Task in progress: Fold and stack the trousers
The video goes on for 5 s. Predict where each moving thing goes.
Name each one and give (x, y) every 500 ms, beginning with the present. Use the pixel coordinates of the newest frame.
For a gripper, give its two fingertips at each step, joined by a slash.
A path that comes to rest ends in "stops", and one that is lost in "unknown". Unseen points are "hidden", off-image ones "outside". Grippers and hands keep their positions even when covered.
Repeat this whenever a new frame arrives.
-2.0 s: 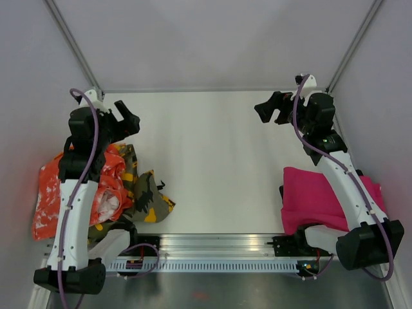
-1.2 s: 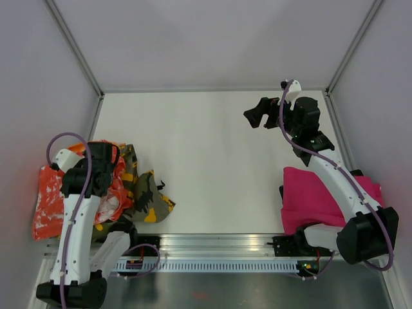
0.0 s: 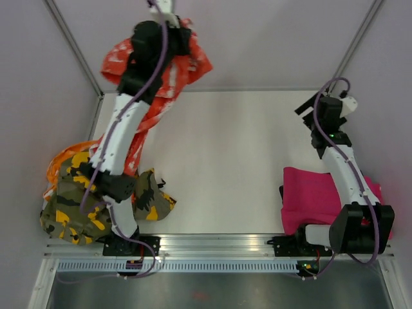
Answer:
red and white tie-dye trousers: (153, 80) (221, 142) (216, 139) (216, 139) (218, 138) (223, 137) (226, 131) (229, 125) (229, 129) (226, 132) (218, 136)
robot's left gripper: (189, 30)/(189, 30) (258, 103)/(277, 108) (155, 108)/(176, 102) (158, 150)/(179, 146) (155, 156)/(175, 153) (150, 159)/(171, 156) (163, 159)/(163, 159) (119, 61)/(119, 61) (141, 97)/(141, 97) (163, 109)/(163, 109) (143, 137)/(143, 137)
robot's right gripper: (300, 107)/(316, 122) (333, 101)/(350, 119) (250, 122)/(269, 119) (241, 123)/(256, 116) (250, 123)/(250, 123) (297, 104)/(297, 104) (292, 115)/(292, 115) (322, 105)/(322, 105) (314, 129)/(320, 133) (280, 91)/(300, 95) (241, 120)/(258, 118)

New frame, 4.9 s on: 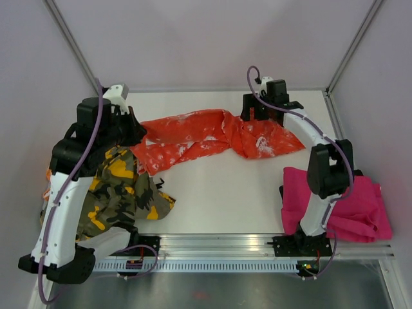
red and white tie-dye trousers: (219, 135) (218, 138) (230, 146) (242, 154) (245, 156) (245, 156) (244, 155) (239, 147) (241, 133) (243, 122) (241, 126)
robot's left gripper: (145, 131)/(145, 131) (137, 144)/(137, 144) (110, 123)/(110, 123) (100, 102)/(132, 107) (163, 115)/(183, 120) (167, 140)/(181, 146) (171, 138)/(171, 138) (153, 101)/(153, 101) (150, 81)/(150, 81) (151, 89)/(160, 91) (144, 105)/(163, 109)
robot's right gripper: (242, 116)/(259, 114) (257, 115)/(257, 115) (328, 137)/(328, 137) (311, 113)/(335, 122) (308, 127)/(328, 136) (325, 133)/(343, 145) (328, 143)/(346, 155) (311, 143)/(323, 152) (312, 118)/(312, 118) (311, 105)/(311, 105) (304, 107)/(313, 112)

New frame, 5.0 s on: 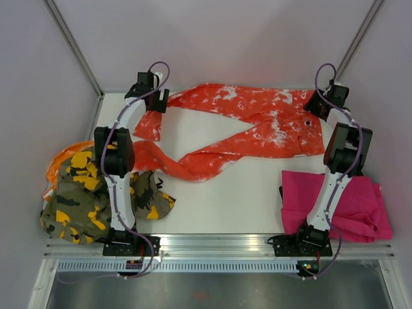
red and white tie-dye trousers: (241, 126) (241, 126) (238, 125) (231, 126) (229, 127) stops
robot's left gripper: (144, 105)/(163, 109) (151, 127)/(159, 129) (150, 122)/(150, 122) (119, 72)/(119, 72) (122, 102)/(130, 97) (104, 99)/(118, 93) (134, 110)/(155, 108) (139, 145)/(161, 141) (125, 162)/(146, 152) (126, 153)/(146, 140) (122, 148)/(144, 140)
robot's right gripper: (304, 107)/(313, 112) (303, 107)/(313, 111) (302, 109)/(312, 114) (294, 111)/(304, 114) (291, 111)/(301, 114) (283, 114)/(292, 118) (280, 112)/(293, 116) (246, 129)/(259, 131) (211, 150)/(223, 144) (210, 154)/(216, 146) (215, 146)/(215, 146)

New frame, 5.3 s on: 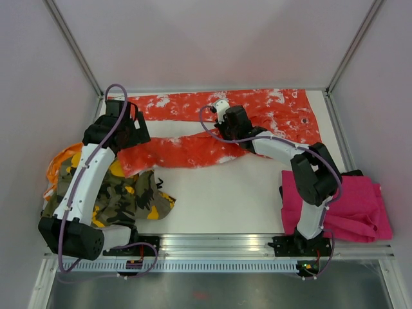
red and white tie-dye trousers: (225, 126) (225, 126) (226, 122) (229, 115) (231, 119) (230, 125) (229, 128) stops
robot's left gripper: (121, 145)/(145, 138) (117, 154)/(137, 142) (133, 137)/(133, 137) (108, 75)/(108, 75) (104, 91)/(104, 91) (80, 84)/(104, 84) (89, 69)/(112, 66) (138, 126)/(155, 117) (141, 126)/(151, 118) (145, 120)/(146, 120) (130, 84)/(130, 84)
robot's right gripper: (222, 132)/(222, 132) (223, 136)/(223, 136) (226, 133)/(226, 133) (226, 113)/(226, 113) (218, 141)/(218, 141) (218, 168)/(218, 168) (216, 176)/(217, 175) (218, 155)/(229, 149) (230, 138)/(243, 134) (232, 139)/(244, 136) (231, 136)/(241, 134)

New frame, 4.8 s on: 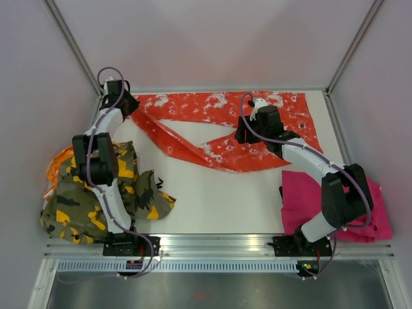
robot's left gripper: (137, 104)/(137, 104) (125, 121)/(125, 121) (110, 130)/(110, 130) (100, 122)/(100, 122) (101, 134)/(102, 132) (83, 117)/(101, 106) (115, 116)/(131, 109) (140, 135)/(141, 135) (151, 134)/(151, 134) (150, 122)/(151, 122) (148, 135)/(156, 126)
robot's right gripper: (235, 136)/(247, 134) (224, 142)/(234, 140) (202, 149)/(206, 148) (206, 129)/(206, 129) (203, 134)/(204, 134) (199, 117)/(212, 114) (270, 123)/(285, 130) (286, 145)/(292, 149) (302, 145)/(303, 146) (307, 139)/(312, 142) (298, 123)/(309, 130)

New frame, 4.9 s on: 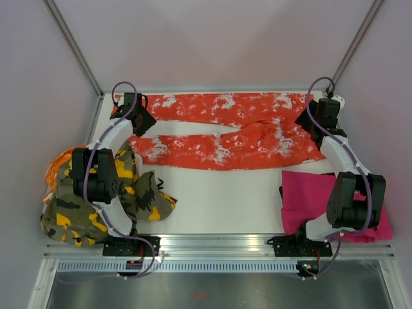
red and white tie-dye trousers: (230, 131) (230, 131) (230, 131) (230, 131) (230, 131) (230, 131) (230, 128) (224, 114) (223, 111) (221, 111) (218, 111)
robot's left gripper: (145, 131)/(154, 124) (157, 154)/(164, 145) (152, 161)/(161, 146) (154, 164)/(162, 152) (155, 163)/(155, 163) (155, 157)/(155, 157) (152, 149)/(152, 149) (145, 106)/(145, 106) (148, 96)/(148, 96) (152, 91)/(153, 91) (135, 106)/(152, 98)
robot's right gripper: (298, 118)/(309, 125) (309, 137)/(319, 147) (318, 146)/(328, 160) (321, 150)/(330, 164) (320, 155)/(328, 168) (318, 156)/(326, 169) (319, 156)/(319, 156) (326, 115)/(326, 115) (311, 93)/(311, 93) (302, 90)/(303, 90) (281, 91)/(293, 96)

